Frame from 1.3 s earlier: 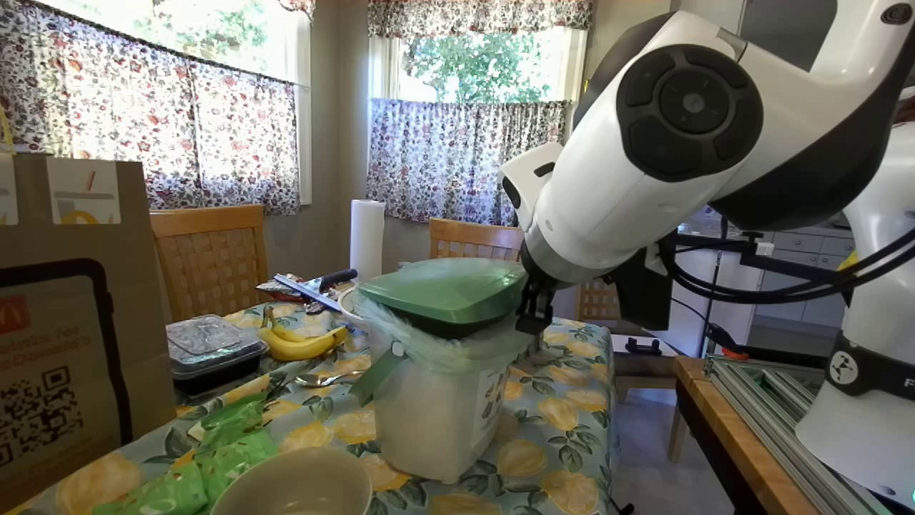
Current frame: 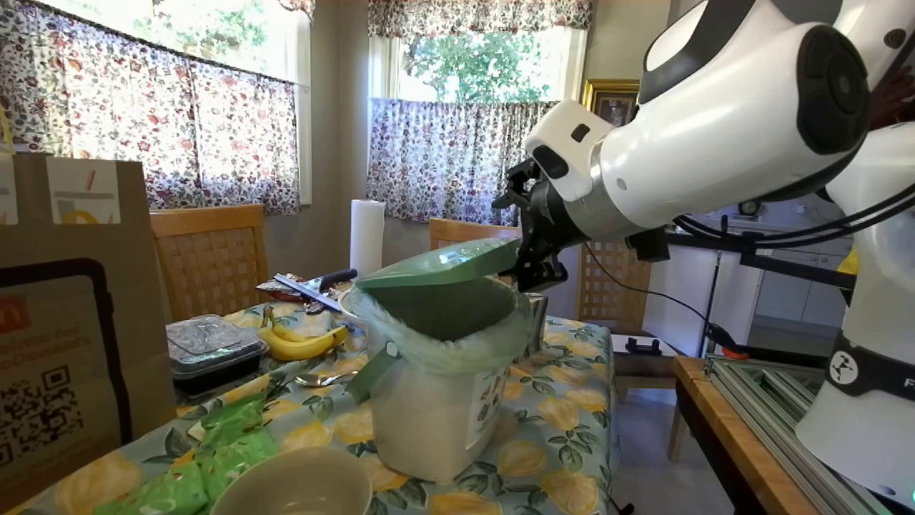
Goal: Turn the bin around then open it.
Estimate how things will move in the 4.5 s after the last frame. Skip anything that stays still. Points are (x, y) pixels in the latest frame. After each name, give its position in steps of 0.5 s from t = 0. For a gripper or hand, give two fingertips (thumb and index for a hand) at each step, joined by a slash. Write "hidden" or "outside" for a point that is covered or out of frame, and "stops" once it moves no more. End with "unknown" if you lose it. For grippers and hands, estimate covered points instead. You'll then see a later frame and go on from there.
white bin with green lid: (439, 359) (438, 352) (437, 344) (434, 334) (432, 325) stops
human hand: outside outside (853, 76)/(880, 73) (833, 85)/(862, 77) (821, 94)/(853, 82) (821, 103)/(855, 91) (839, 95)/(871, 84) (861, 82)/(890, 72) (883, 70)/(910, 60) (890, 65)/(913, 54)
gripper: (495, 209)/(501, 272) (498, 165)/(500, 224) (500, 138)/(502, 195) (468, 116)/(475, 172) (435, 99)/(445, 152) (403, 106)/(415, 156) (387, 117)/(399, 167) (383, 117)/(395, 169) (421, 133)/(424, 188) (451, 126)/(441, 179)

